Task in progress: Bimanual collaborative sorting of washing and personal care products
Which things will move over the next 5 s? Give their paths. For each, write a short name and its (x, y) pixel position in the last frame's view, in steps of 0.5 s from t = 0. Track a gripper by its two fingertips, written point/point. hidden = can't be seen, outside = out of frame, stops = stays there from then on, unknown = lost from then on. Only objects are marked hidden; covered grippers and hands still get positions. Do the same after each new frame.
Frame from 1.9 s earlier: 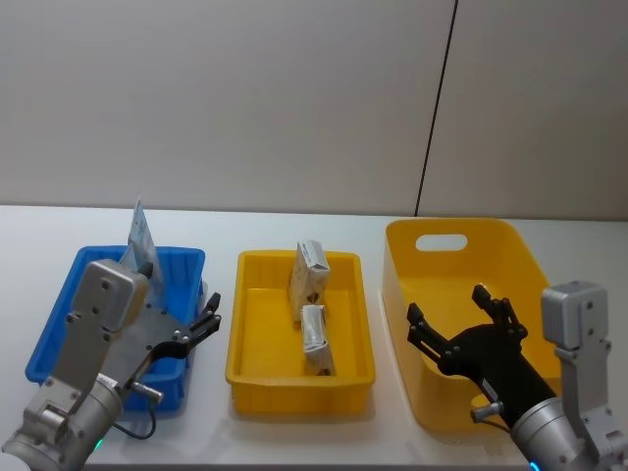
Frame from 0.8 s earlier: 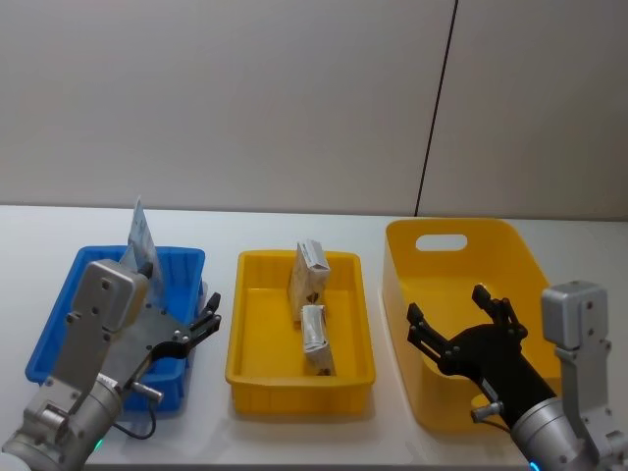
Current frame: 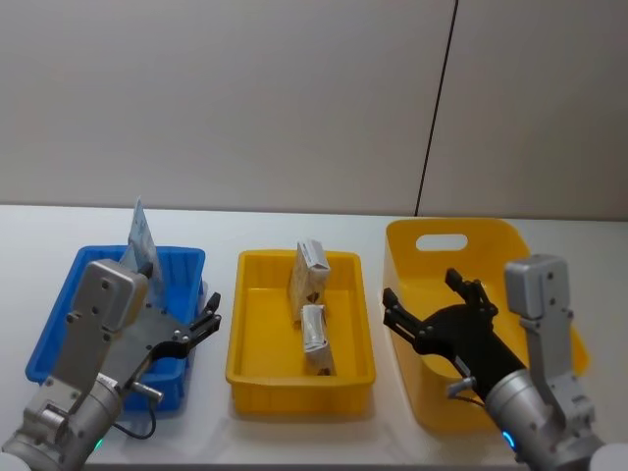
small beige carton: (317, 340) (317, 340) (317, 340) (317, 340) (317, 340) (317, 340) (317, 340) (316, 341) (323, 337) (341, 318) (373, 264)
robot's right gripper: (386, 293)/(447, 272) (351, 287)/(409, 267) (317, 285)/(376, 272) (295, 297)/(353, 285) (288, 313)/(345, 300) (287, 326)/(342, 313) (287, 335)/(337, 322) (299, 333)/(326, 326) (317, 324)/(332, 321) (338, 288)/(348, 286) (368, 228)/(377, 226)

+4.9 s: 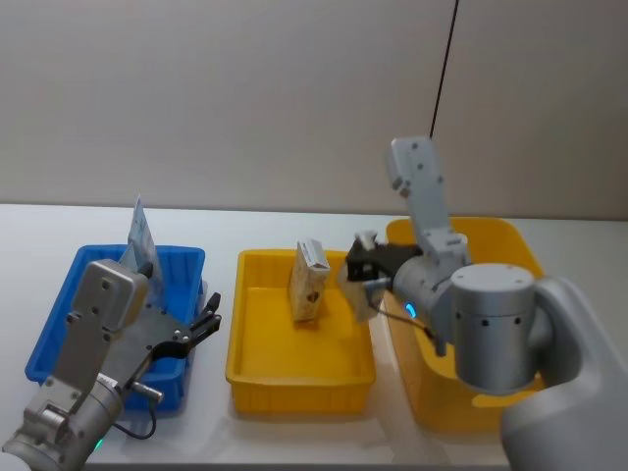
small beige carton: (361, 277) (420, 211) (466, 294) (502, 361) (501, 363) stops
robot's left gripper: (152, 267)/(215, 299) (152, 267)/(215, 299) (152, 267)/(215, 299) (152, 267)/(215, 299) (152, 267)/(215, 299) (152, 267)/(215, 299) (136, 265)/(200, 293) (105, 259)/(170, 281) (86, 273)/(151, 286) (93, 290)/(154, 297) (113, 291)/(166, 296)
robot's right gripper: (359, 243)/(367, 241) (421, 178)/(430, 177) (512, 184)/(532, 182) (523, 218)/(580, 215) (501, 223)/(572, 210) (478, 241)/(546, 218) (470, 252)/(537, 225) (467, 255)/(535, 227) stops

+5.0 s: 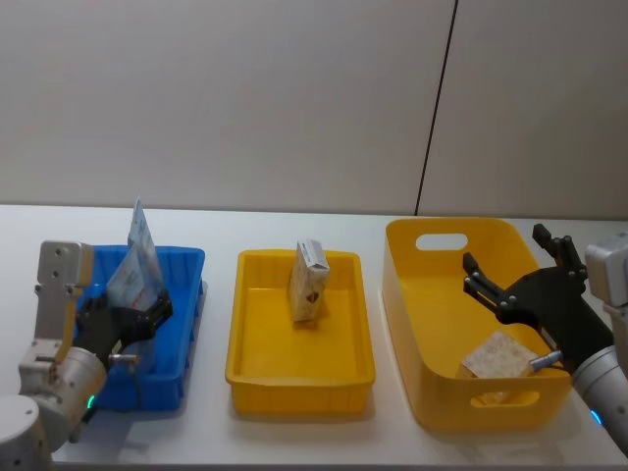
light blue cleanser tube: (132, 309) (142, 308) (149, 308) (145, 310) (144, 311) (151, 304) (156, 282) (171, 253) (198, 226) (233, 208) (258, 200)
robot's left gripper: (113, 291)/(166, 296) (135, 289)/(164, 292) (138, 277)/(162, 280) (136, 263)/(139, 264) (140, 272)/(142, 272) (149, 265)/(151, 265) (154, 231)/(156, 232) (165, 202)/(167, 203) (190, 171)/(192, 172) (226, 152)/(228, 153) (251, 145)/(253, 146)
robot's right gripper: (466, 256)/(534, 228) (466, 256)/(534, 228) (466, 256)/(534, 228) (466, 256)/(534, 228) (466, 256)/(534, 228) (466, 256)/(534, 228) (466, 256)/(534, 228) (466, 256)/(534, 228) (466, 256)/(534, 228) (447, 260)/(512, 227) (393, 265)/(449, 223)

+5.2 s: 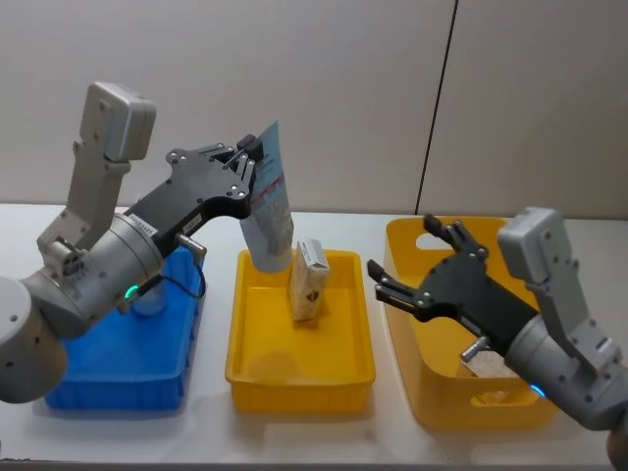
light blue cleanser tube: (266, 198) (277, 197) (284, 195) (291, 192) (293, 193) (297, 192) (326, 189) (387, 193) (449, 197) (483, 220) (477, 273)
robot's left gripper: (256, 143)/(258, 144) (267, 141)/(269, 142) (278, 135)/(280, 136) (285, 132)/(287, 134) (288, 134)/(290, 135) (285, 126)/(301, 137) (273, 115)/(317, 146) (264, 111)/(325, 154) stops
robot's right gripper: (369, 264)/(423, 219) (322, 258)/(372, 209) (295, 242)/(342, 195) (275, 230)/(304, 199) (270, 220)/(282, 206) (276, 215)/(285, 206) (301, 201)/(310, 194) (362, 186)/(371, 181) (438, 195)/(448, 191) (471, 226)/(495, 218) (462, 240)/(513, 225)

